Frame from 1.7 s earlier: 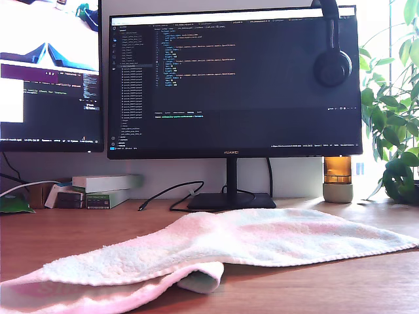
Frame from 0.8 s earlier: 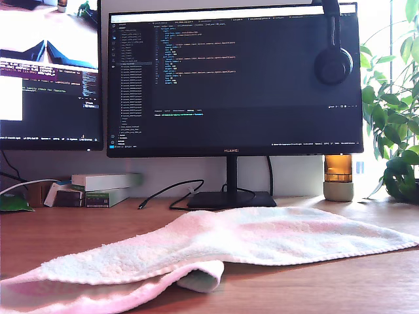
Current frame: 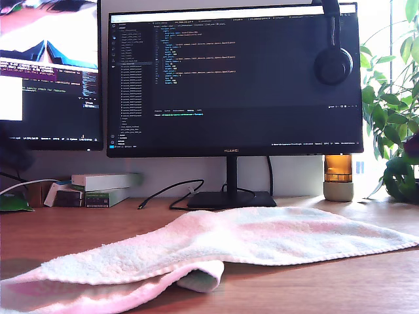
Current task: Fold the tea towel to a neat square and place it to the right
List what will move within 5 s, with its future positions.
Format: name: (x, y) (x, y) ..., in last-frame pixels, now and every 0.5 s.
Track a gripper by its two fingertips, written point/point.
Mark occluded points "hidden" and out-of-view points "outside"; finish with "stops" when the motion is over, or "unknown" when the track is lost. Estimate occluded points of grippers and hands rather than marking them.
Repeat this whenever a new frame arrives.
pastel pink and white tea towel: (203, 249) (203, 249) (203, 249) (203, 249) (208, 245) (216, 238) (218, 237) (221, 235) (225, 234) (230, 231) (238, 227)
left gripper: (32, 159)/(22, 170) (29, 190)/(12, 201) (30, 227)/(7, 238) (32, 273)/(10, 284) (66, 260)/(56, 266) (132, 193)/(124, 198) (147, 188)/(138, 193) (155, 177)/(145, 182) (161, 171)/(152, 176) (150, 169)/(133, 178) (133, 157)/(109, 171)
right gripper: (405, 144)/(409, 150) (382, 193)/(390, 202) (358, 219)/(368, 228) (340, 210)/(349, 219) (314, 201)/(322, 208) (251, 177)/(257, 182) (192, 158)/(199, 165) (156, 165)/(163, 172) (159, 166)/(165, 172) (170, 162)/(177, 168) (189, 159)/(196, 165)

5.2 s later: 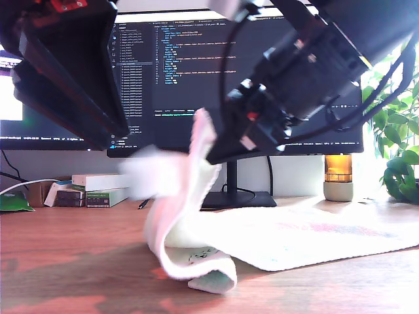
pastel pink and white tea towel: (245, 227) (251, 217) (257, 213) (261, 213) (265, 213) stops
left gripper: (125, 135)/(103, 150) (123, 123)/(107, 137) (138, 138)/(123, 153) (165, 171)/(147, 188) (192, 204)/(171, 224) (209, 221)/(186, 246) (218, 228)/(194, 259) (228, 234)/(202, 272) (224, 246)/(205, 273) (220, 257)/(208, 274) (205, 249)/(197, 259)
right gripper: (206, 159)/(212, 164) (233, 120)/(238, 125) (248, 107)/(253, 112) (256, 110)/(261, 115) (263, 114)/(269, 119) (267, 116)/(272, 121) (267, 116)/(272, 122) (267, 117)/(272, 122) stops

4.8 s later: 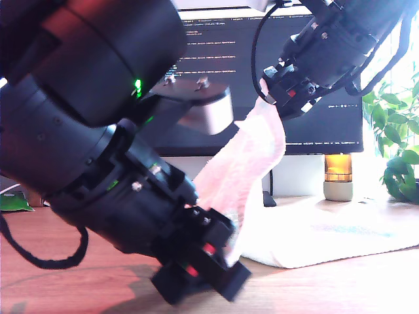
pastel pink and white tea towel: (266, 213) (263, 215) (260, 217) (244, 212) (224, 206) (204, 200) (211, 195) (218, 190) (224, 181) (230, 173) (236, 177)
left gripper: (218, 264)/(209, 275) (185, 225)/(178, 235) (153, 186)/(146, 196) (143, 147)/(137, 155) (139, 107)/(134, 113) (136, 67)/(130, 72) (168, 61)/(161, 68) (200, 55)/(192, 63) (219, 42)/(212, 51) (230, 29)/(222, 39) (224, 43)/(217, 51)
right gripper: (267, 117)/(272, 122) (263, 123)/(268, 128) (259, 128)/(264, 134) (252, 143)/(258, 149) (244, 161)/(251, 167) (237, 178)/(244, 184) (226, 148)/(245, 158) (216, 118)/(246, 131) (223, 60)/(248, 76) (230, 12)/(245, 26) (225, 16)/(238, 24)

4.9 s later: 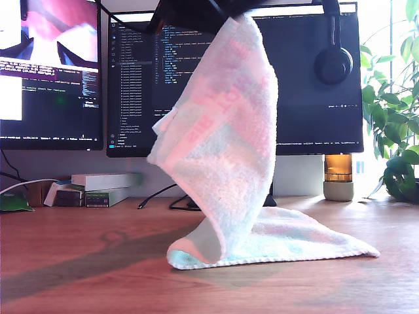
pastel pink and white tea towel: (238, 170) (227, 205) (209, 225) (189, 225) (183, 227) (179, 228) (174, 229) (172, 229) (169, 228) (180, 221) (191, 219)
left gripper: (237, 26)/(230, 35) (173, 108)/(167, 113) (113, 159)/(108, 161) (80, 163)/(75, 164) (71, 165)/(67, 166) (72, 163)/(68, 165) (75, 160)/(71, 161) (77, 154)/(73, 155) (104, 131)/(99, 133) (132, 117)/(127, 119) (143, 115)/(138, 118)
right gripper: (223, 9)/(235, 17) (237, 42)/(251, 51) (225, 79)/(240, 87) (131, 124)/(142, 131) (55, 181)/(66, 187) (45, 209)/(67, 208) (59, 212)/(96, 202) (53, 147)/(90, 153) (70, 143)/(106, 152) (97, 163)/(129, 168) (100, 175)/(122, 176)

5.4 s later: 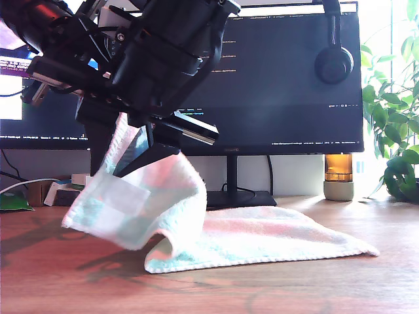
pastel pink and white tea towel: (191, 217) (190, 215) (195, 215) (198, 212) (203, 215) (198, 219) (187, 224) (186, 220) (195, 217) (198, 218) (200, 220)
left gripper: (143, 111)/(138, 113) (138, 101)/(134, 103) (141, 94)/(136, 96) (144, 92)/(139, 94) (151, 98)/(146, 100) (140, 107)/(135, 109) (118, 116)/(113, 118) (124, 107)/(120, 109) (145, 97)/(141, 100) (156, 104)/(151, 107) (159, 107)/(155, 110)
right gripper: (94, 176)/(115, 177) (98, 173)/(105, 171) (54, 164)/(96, 181) (103, 159)/(132, 177) (115, 164)/(128, 174) (115, 170)/(120, 172) (102, 159)/(112, 161) (86, 127)/(120, 143) (103, 132)/(134, 145) (111, 156)/(136, 176) (124, 164)/(144, 185)

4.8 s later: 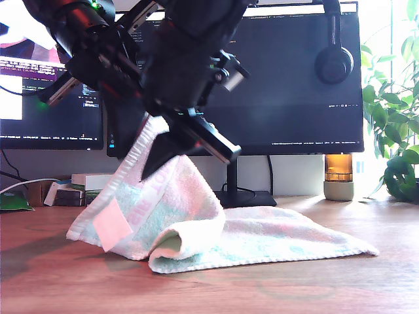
pastel pink and white tea towel: (199, 218) (202, 221) (202, 222) (199, 228) (199, 209) (183, 182) (163, 154) (160, 149) (169, 160) (179, 171) (181, 163)
left gripper: (158, 105)/(154, 108) (160, 111)/(156, 113) (157, 109)/(152, 112) (136, 115)/(132, 117) (136, 115)/(131, 117) (121, 73)/(116, 75) (101, 21)/(96, 21) (101, 12)/(96, 13) (115, 32)/(110, 35) (128, 52)/(123, 57) (116, 34)/(111, 39)
right gripper: (120, 159)/(141, 181) (130, 173)/(147, 191) (135, 174)/(146, 190) (137, 191)/(149, 198) (155, 144)/(161, 147) (164, 90)/(170, 92) (170, 39)/(176, 41) (188, 41)/(194, 42) (213, 78)/(219, 79) (238, 115)/(244, 116) (249, 107)/(256, 109)

